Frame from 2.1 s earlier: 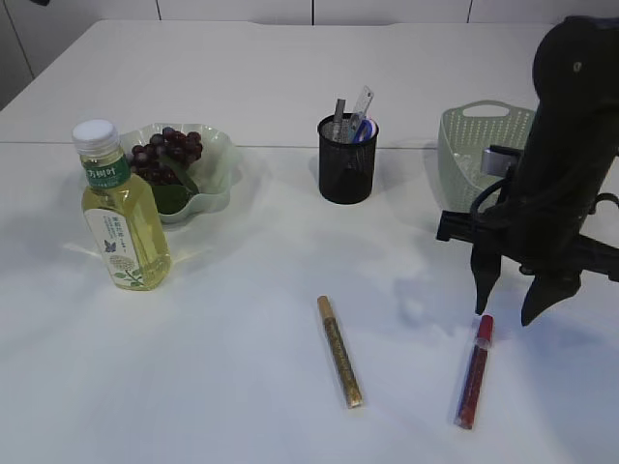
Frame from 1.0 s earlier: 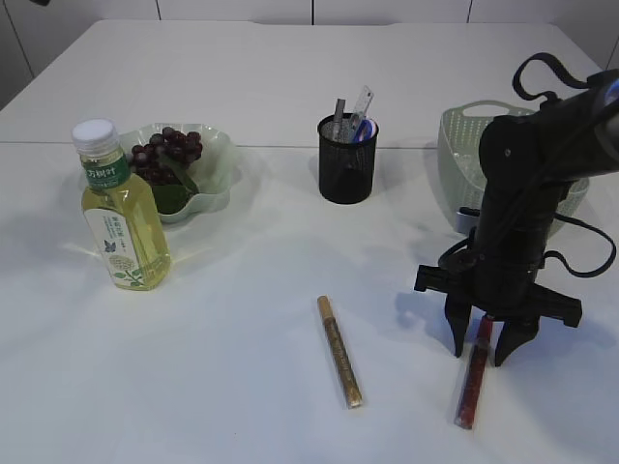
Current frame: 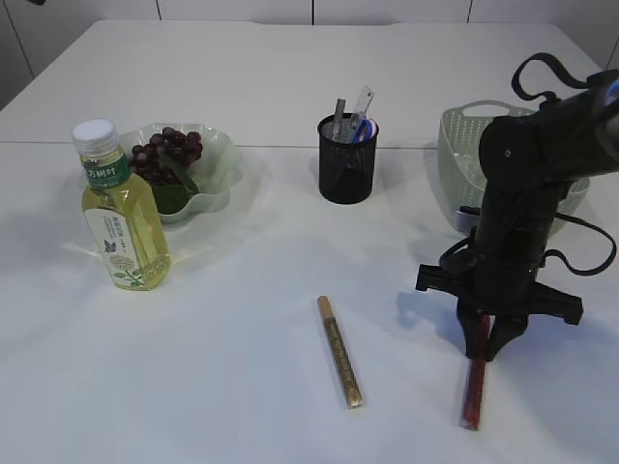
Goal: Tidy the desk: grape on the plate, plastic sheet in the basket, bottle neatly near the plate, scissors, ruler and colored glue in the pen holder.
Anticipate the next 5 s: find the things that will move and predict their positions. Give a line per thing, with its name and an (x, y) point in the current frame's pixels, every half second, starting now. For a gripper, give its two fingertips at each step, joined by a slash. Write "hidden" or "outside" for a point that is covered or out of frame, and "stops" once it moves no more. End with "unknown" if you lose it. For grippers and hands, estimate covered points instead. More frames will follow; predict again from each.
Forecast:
red glitter glue pen: (477, 372) (484, 381) (489, 387) (486, 350) (441, 329) (435, 317) (411, 263) (372, 176) (361, 120) (352, 64) (343, 65)
robot's left gripper: outside outside outside outside outside outside outside outside outside outside outside/(50, 4)
robot's right gripper: (471, 353)/(489, 356) (476, 360)/(481, 360) (479, 368)/(483, 369) (471, 331)/(474, 330) (424, 305)/(425, 305) (421, 300)/(423, 299) (396, 256)/(398, 255) (364, 165)/(365, 164) (339, 60)/(341, 59) (346, 38)/(347, 38) (339, 49)/(341, 48)

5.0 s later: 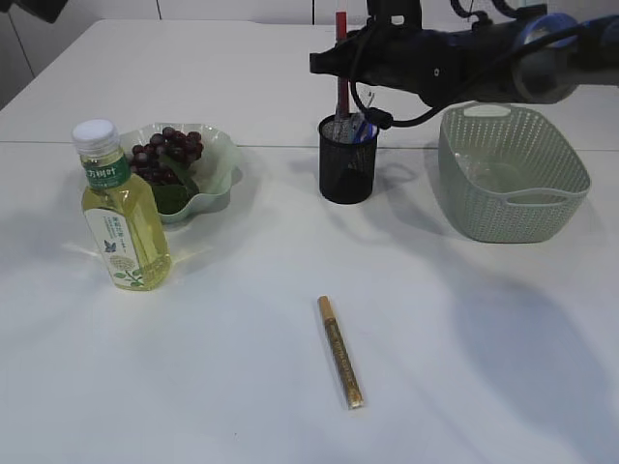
red glitter glue pen: (342, 67) (342, 79) (335, 155) (335, 155) (335, 155) (335, 155) (335, 155) (335, 155) (335, 155) (335, 155) hidden
robot's right gripper: (339, 52)/(340, 52) (337, 63)/(341, 63) (333, 68)/(344, 66) (335, 68)/(347, 66) (331, 105)/(347, 106) (324, 122)/(360, 124) (328, 168)/(367, 167) (345, 243)/(384, 242) (340, 295)/(382, 288) (316, 327)/(357, 321) (310, 336)/(349, 331)

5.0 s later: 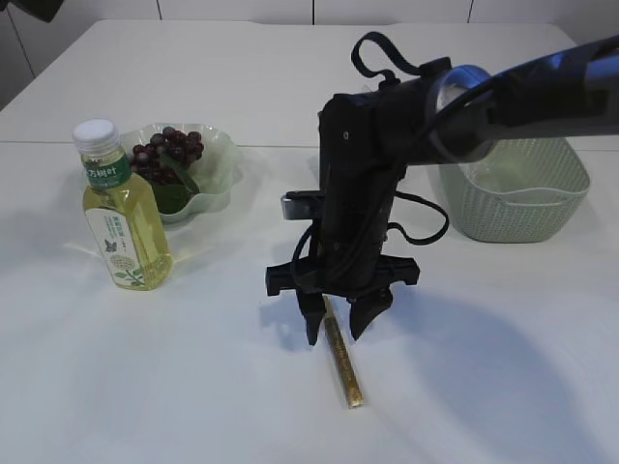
gold glitter glue pen: (339, 351) (339, 351) (339, 351) (339, 351) (339, 350) (339, 348) (339, 346) (342, 321) (345, 278) (343, 229) (344, 160)
robot's right gripper: (310, 336)/(349, 331) (317, 346)/(356, 339) (323, 350)/(362, 343) (327, 361)/(366, 353) (322, 354)/(361, 347) (330, 352)/(352, 348) (336, 348)/(343, 347) (337, 347)/(345, 345) (341, 282)/(348, 280) (342, 254)/(349, 251) (331, 181)/(338, 178)

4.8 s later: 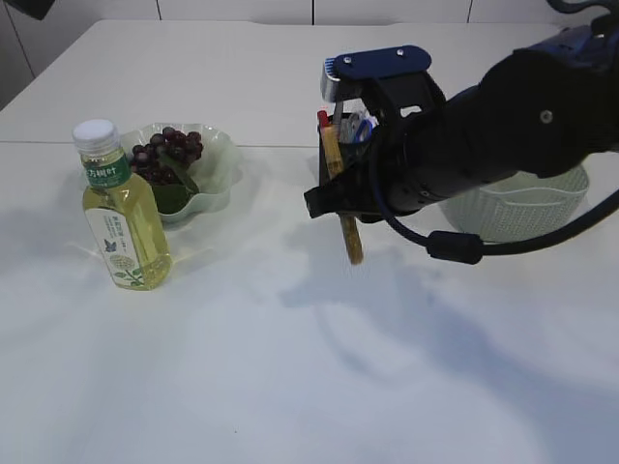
gold glitter glue pen: (342, 195) (346, 86) (347, 30) (340, 54) (340, 74) (344, 84) (344, 99) (342, 122) (341, 144) (340, 155) (340, 155)
robot's left gripper: outside/(39, 2) outside/(39, 3) outside/(39, 3) outside/(40, 3) outside/(41, 4) outside/(41, 4) outside/(41, 4) outside/(33, 1) outside outside outside
robot's right gripper: (339, 205)/(346, 202) (344, 94)/(351, 91) (345, 28)/(352, 27) (334, 63)/(340, 61) (340, 79)/(345, 77) (340, 85)/(347, 83) (335, 92)/(353, 86) (356, 64)/(377, 61) outside outside outside

